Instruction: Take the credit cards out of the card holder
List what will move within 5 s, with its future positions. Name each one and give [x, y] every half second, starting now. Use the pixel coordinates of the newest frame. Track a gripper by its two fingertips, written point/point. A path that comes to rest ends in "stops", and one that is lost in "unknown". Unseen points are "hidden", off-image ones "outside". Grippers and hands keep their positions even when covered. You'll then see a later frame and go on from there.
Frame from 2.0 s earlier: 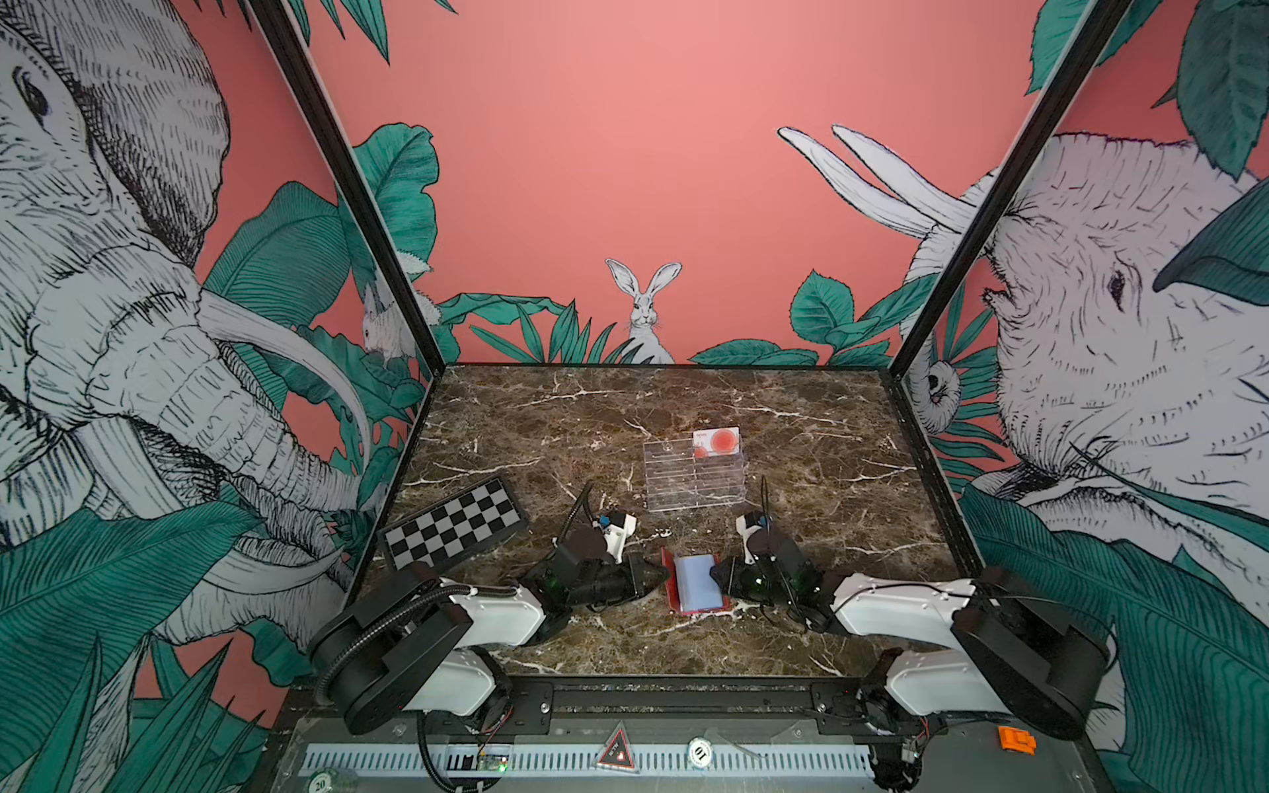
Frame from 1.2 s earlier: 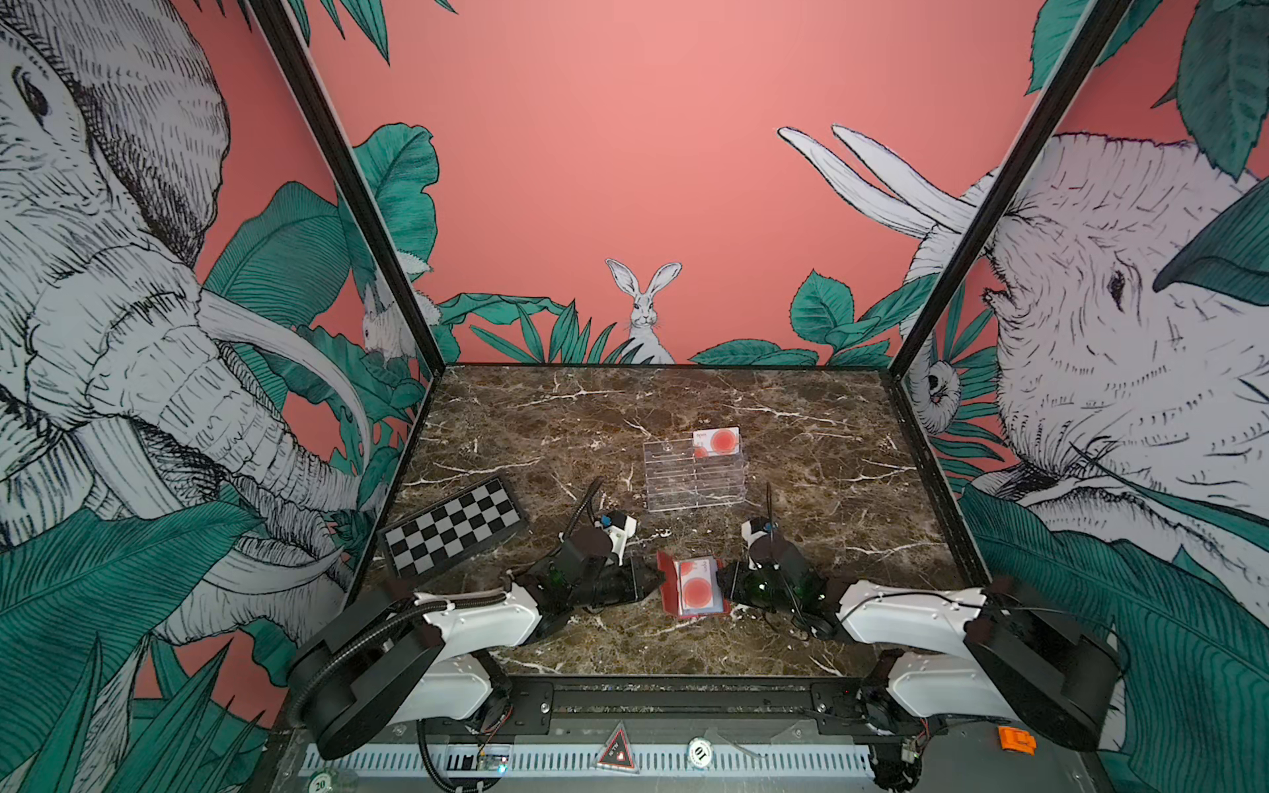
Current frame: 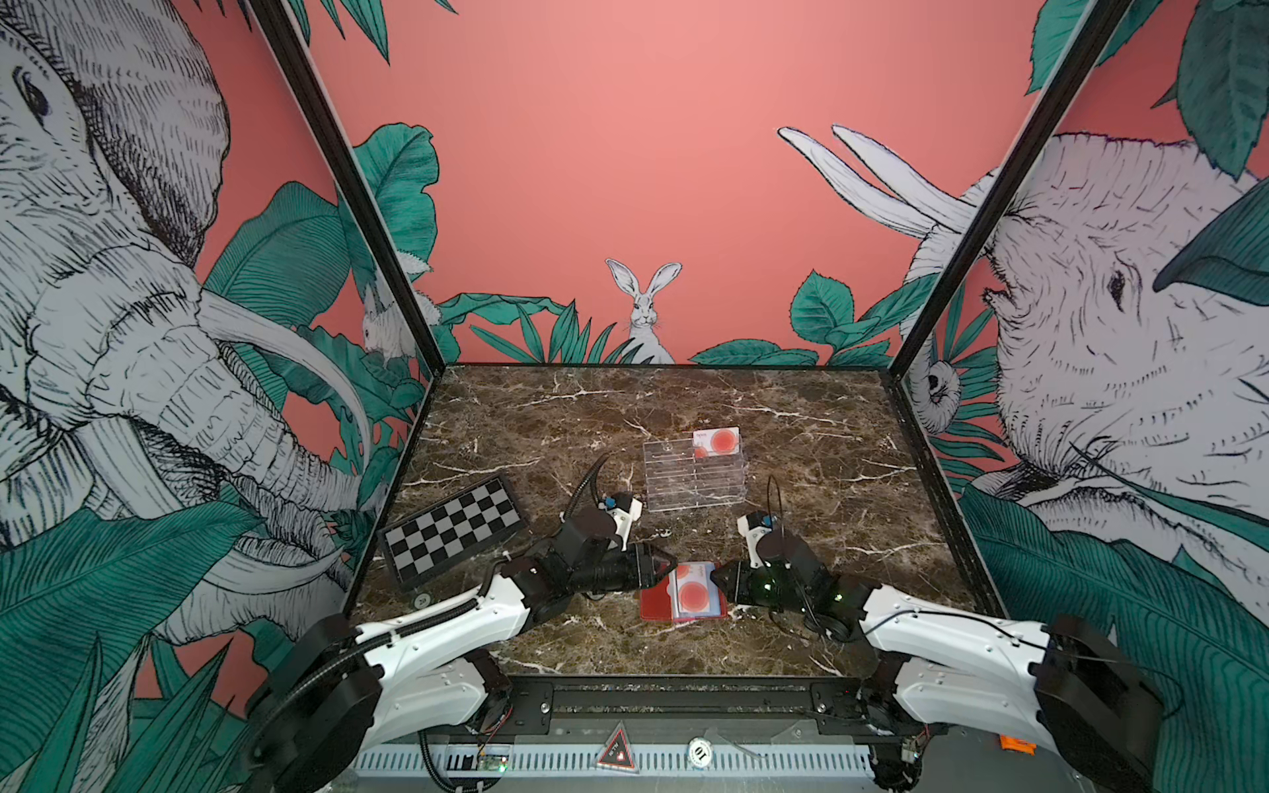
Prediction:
red and white credit card: [692, 591] [690, 591] [688, 591] [686, 591] [685, 591] [670, 587] [672, 552] [700, 488] [724, 460] [726, 451] [730, 448]
robot's left gripper: [660, 565]/[676, 563] [664, 590]/[677, 586] [666, 589]/[678, 584] [671, 586]/[676, 584] [676, 584]/[676, 583] [660, 581]/[660, 581] [659, 549]/[659, 549] [690, 484]/[690, 484] [714, 453]/[715, 453] stops
robot's right gripper: [711, 574]/[718, 575] [706, 585]/[709, 585] [701, 583]/[703, 584] [698, 583]/[700, 583] [698, 582]/[700, 582] [703, 583]/[705, 583] [702, 550]/[717, 553] [734, 465]/[756, 476] [729, 441]/[736, 448] stops

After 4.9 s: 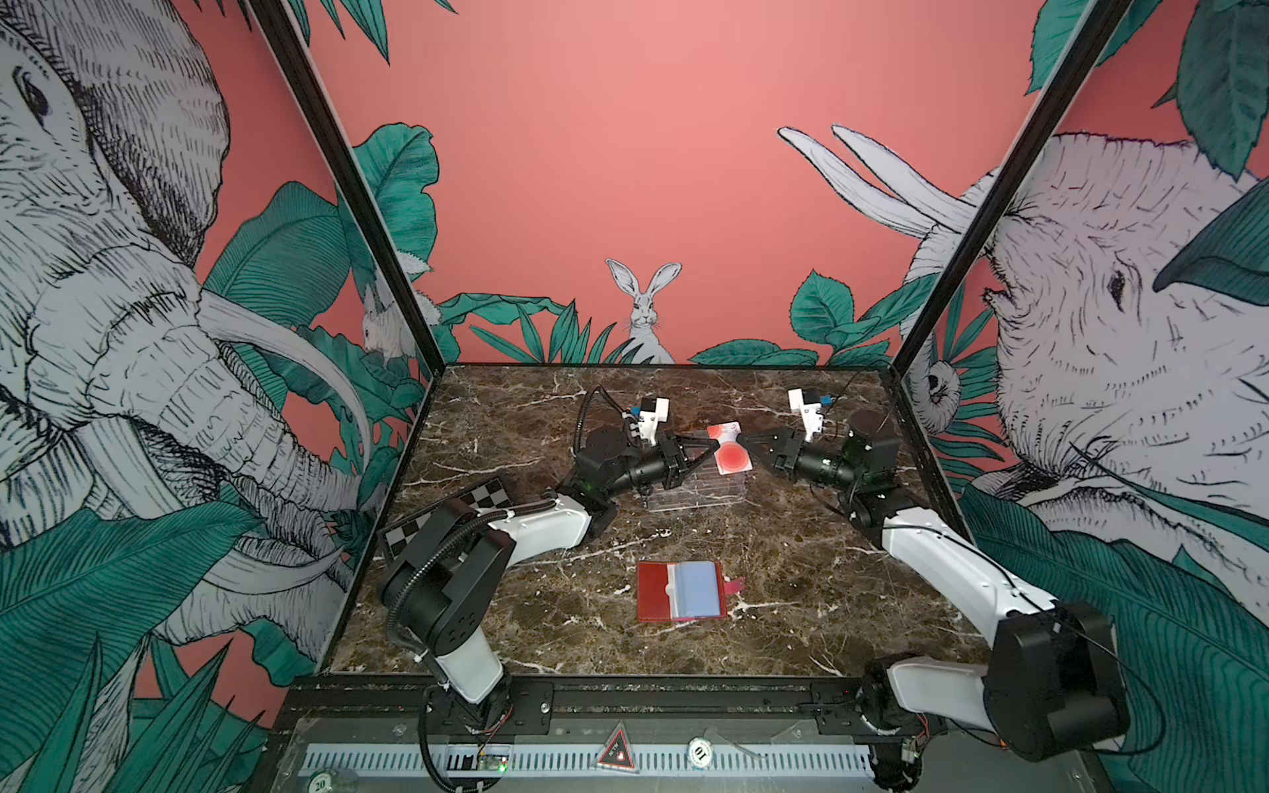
robot's left gripper: [718, 445]/[718, 445] [723, 444]/[723, 444] [713, 452]/[721, 438] [651, 432]/[676, 423] [596, 416]/[641, 428] [593, 418]/[639, 436] [600, 423]/[645, 440] [600, 423]/[645, 440] [601, 427]/[645, 443] stops
robot's right gripper: [737, 438]/[740, 443] [737, 443]/[737, 445] [738, 447]/[738, 448] [745, 445]/[746, 445] [747, 440]/[749, 439] [734, 429]/[734, 427] [722, 435]/[721, 433] stops

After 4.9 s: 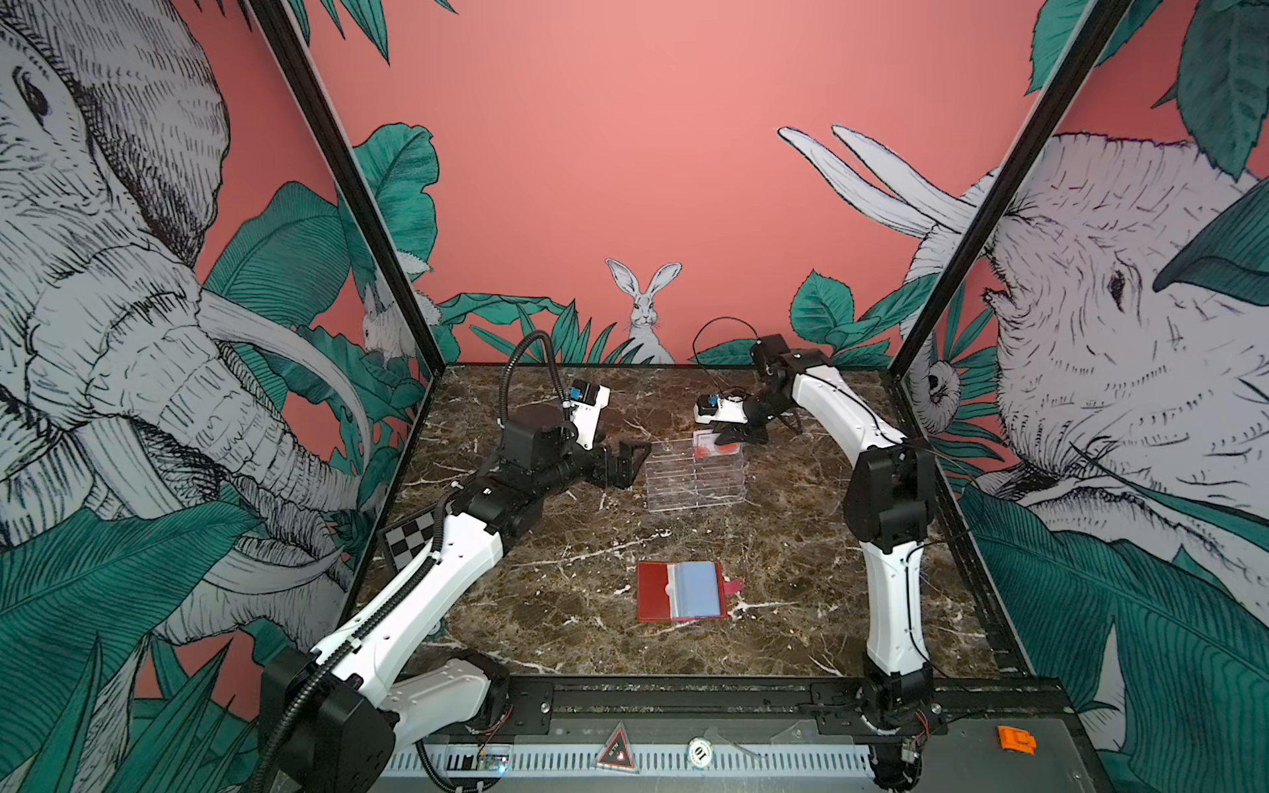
robot's left gripper: [607, 432]/[649, 446] [610, 435]/[651, 449] [608, 438]/[649, 452] [600, 441]/[643, 453] [598, 445]/[641, 456] [598, 446]/[641, 456] [597, 448]/[640, 459] [596, 448]/[640, 459] [595, 448]/[639, 459] [561, 436]/[612, 442] [481, 470]/[535, 463]
robot's right gripper: [716, 444]/[714, 434] [713, 432]/[714, 409] [686, 408]/[722, 391] [677, 415]/[718, 399] [681, 425]/[722, 407] [686, 428]/[726, 409] [690, 429]/[730, 410] [692, 429]/[733, 409] [688, 418]/[730, 399] [762, 421]/[812, 411] [830, 484]/[880, 493]

